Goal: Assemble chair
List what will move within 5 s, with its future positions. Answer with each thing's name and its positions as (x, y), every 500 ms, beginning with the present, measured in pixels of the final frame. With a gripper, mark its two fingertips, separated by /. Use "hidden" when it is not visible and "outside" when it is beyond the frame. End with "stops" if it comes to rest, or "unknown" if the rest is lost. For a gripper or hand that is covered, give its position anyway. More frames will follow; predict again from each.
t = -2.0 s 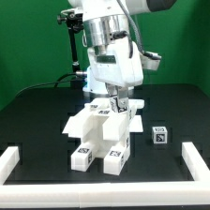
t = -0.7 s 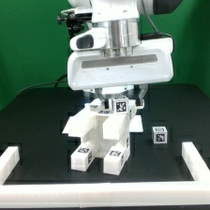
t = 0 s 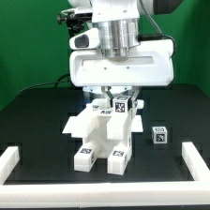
white cube nut with tags: (121, 105) (123, 105) (124, 105) (124, 105) (124, 105) (126, 105) (123, 105) stops
gripper: (116, 107)/(129, 107) (118, 106)/(127, 108) (119, 106)/(129, 109) (114, 106)/(146, 105) (111, 110)/(140, 104) (119, 108)/(133, 106) (117, 108)/(131, 107) (118, 107)/(129, 108) (112, 105)/(142, 106) (109, 108)/(141, 105) (105, 111)/(133, 105)

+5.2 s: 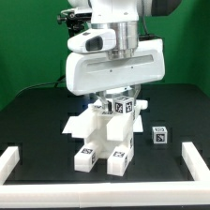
white cube nut with tags: (123, 105) (121, 106) (119, 106) (116, 106) stops
gripper: (111, 110)/(128, 106) (113, 109)/(127, 108) (114, 108)/(127, 109) (115, 107)/(126, 109) (118, 107)/(124, 109) (114, 105)/(129, 111) (114, 104)/(131, 110) (131, 90)/(144, 95) (151, 82)/(164, 87) (163, 81)/(175, 87) (169, 94)/(185, 104)

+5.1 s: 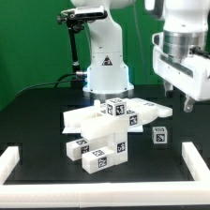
white toy chair: (109, 131) (109, 131) (108, 131) (105, 131) (102, 132) stops
white cube nut with tags: (116, 107) (116, 107) (115, 107) (110, 108) (105, 109) stops
white cube nut with tags: (159, 135) (159, 135) (159, 135) (159, 135) (159, 135) (159, 135) (158, 136) (162, 133) (169, 109) (155, 89) (128, 79)
gripper: (171, 98)/(187, 109) (178, 109)/(196, 116) (166, 118)/(184, 127) (156, 124)/(174, 134) (157, 125)/(175, 134) (156, 129)/(173, 139) (160, 132)/(168, 136) (160, 132)/(168, 136) (173, 106)/(181, 108) (154, 85)/(163, 85) (128, 76)/(138, 76)

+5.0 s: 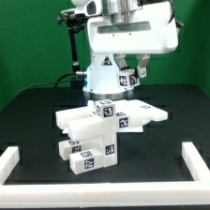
white cube nut with tags: (128, 79) (126, 81) (104, 87) (87, 93) (90, 94) (88, 97) (87, 99) stops
gripper: (128, 76)/(138, 76) (126, 78)/(137, 78) (83, 82)/(93, 83) (90, 90)/(100, 91) (89, 91)/(100, 93) (88, 95)/(98, 97) (86, 95)/(99, 97) (81, 94)/(104, 98) (79, 95)/(98, 97) (85, 98)/(101, 100) (89, 99)/(97, 100)

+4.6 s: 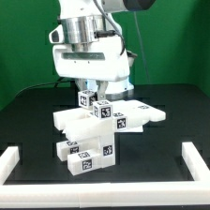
white cube nut with tags: (103, 110) (101, 110) (99, 110) stops
gripper: (87, 98)/(99, 100) (89, 99)/(97, 100) (91, 98)/(96, 101) (94, 99)/(92, 102) (89, 97)/(94, 103) (83, 99)/(102, 102) (75, 100)/(98, 100) (82, 100)/(91, 101) (84, 100)/(89, 102) (80, 100)/(101, 102) (75, 101)/(105, 100)

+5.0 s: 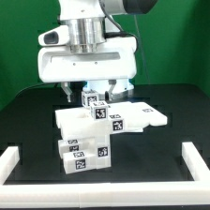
white cube nut with tags: (90, 99) (89, 99) (87, 100) (87, 101) (87, 101) (88, 100) (87, 101) (86, 101) stops
gripper: (75, 101)/(105, 100) (79, 101)/(100, 100) (84, 101)/(95, 101) (87, 101)/(92, 103) (83, 100)/(95, 103) (77, 101)/(104, 101) (73, 102)/(103, 100) (81, 102)/(94, 102) (86, 101)/(93, 103) (85, 101)/(93, 104) (77, 100)/(102, 100)

